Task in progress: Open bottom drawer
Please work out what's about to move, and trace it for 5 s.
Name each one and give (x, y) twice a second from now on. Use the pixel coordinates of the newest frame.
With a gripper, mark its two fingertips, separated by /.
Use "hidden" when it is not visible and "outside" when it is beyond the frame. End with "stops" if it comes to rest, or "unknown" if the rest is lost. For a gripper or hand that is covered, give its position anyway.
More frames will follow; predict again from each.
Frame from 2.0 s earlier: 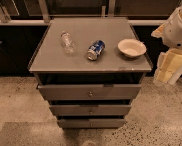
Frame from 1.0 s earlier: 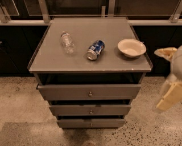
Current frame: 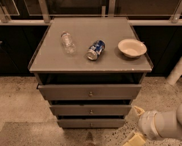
robot gripper: (134, 106)/(121, 145) (134, 110)/(121, 145) (132, 121)/(120, 145) (127, 130)/(116, 145) (128, 132)/(117, 145) (127, 131)/(116, 145) (118, 128)/(109, 145) (119, 130)/(110, 145) (119, 132)/(111, 145) (119, 131)/(110, 145) (119, 131)/(110, 145)

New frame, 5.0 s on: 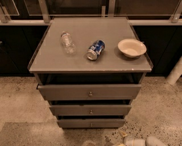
robot gripper: (119, 131)/(110, 145) (117, 125)/(108, 144) (115, 122)/(107, 142) (113, 119)/(105, 140) (112, 118)/(105, 139) (112, 118)/(104, 138) (112, 117)/(104, 137) (113, 114)/(104, 133) (114, 114)/(104, 131) (113, 114)/(103, 132) (111, 115)/(102, 133)

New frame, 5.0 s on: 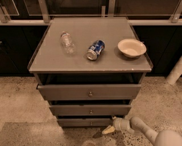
gray drawer with metal knob: (91, 121) (91, 121) (91, 121) (91, 122) (91, 123) (91, 123) (91, 124) (91, 125) (91, 125) (91, 127) (91, 128)
robot gripper: (111, 115)/(102, 133) (111, 115)/(103, 134) (111, 115)/(103, 133) (110, 115)/(103, 135) (109, 116)/(104, 136) (109, 117)/(105, 137) (109, 118)/(105, 137) (108, 119)/(105, 138) (107, 120)/(105, 139) (106, 123)/(105, 140) (105, 124)/(105, 142)

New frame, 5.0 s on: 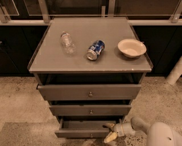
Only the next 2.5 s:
gray drawer with metal knob: (91, 128) (91, 130) (91, 133) (91, 134) stops
robot gripper: (105, 124)/(105, 142) (107, 128)/(106, 145) (110, 132)/(107, 145) (113, 135)/(110, 145) (114, 130)/(111, 145) (115, 125)/(112, 144)

